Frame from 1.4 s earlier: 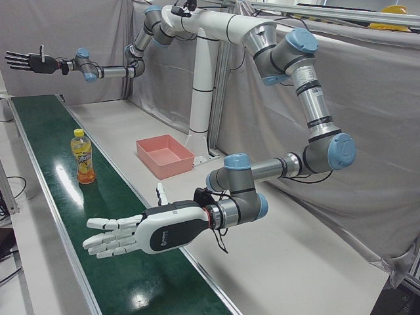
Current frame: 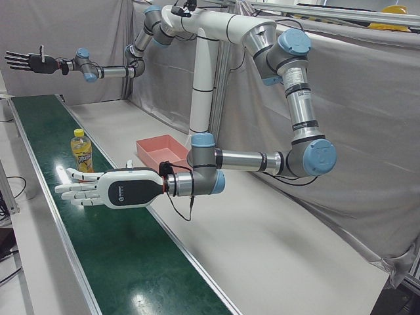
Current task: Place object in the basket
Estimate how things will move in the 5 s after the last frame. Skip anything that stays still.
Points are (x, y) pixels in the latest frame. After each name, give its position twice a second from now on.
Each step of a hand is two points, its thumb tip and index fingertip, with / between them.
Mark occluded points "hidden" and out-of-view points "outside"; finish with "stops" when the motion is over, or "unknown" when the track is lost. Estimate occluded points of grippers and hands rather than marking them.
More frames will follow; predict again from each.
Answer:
yellow-capped orange drink bottle: (83, 157) (83, 157) (83, 157) (83, 157) (83, 157) (84, 155) (86, 151) (98, 144) (119, 133) (140, 127) (157, 135)
right robot hand: (130, 161)/(67, 171) (126, 156)/(65, 166) (121, 151)/(63, 161) (115, 147)/(58, 157) (109, 143)/(53, 153) (104, 140)/(58, 148) (99, 138)/(67, 143) (107, 132)/(83, 135) (127, 122)/(107, 126) (147, 117)/(129, 121) (164, 127)/(147, 131)

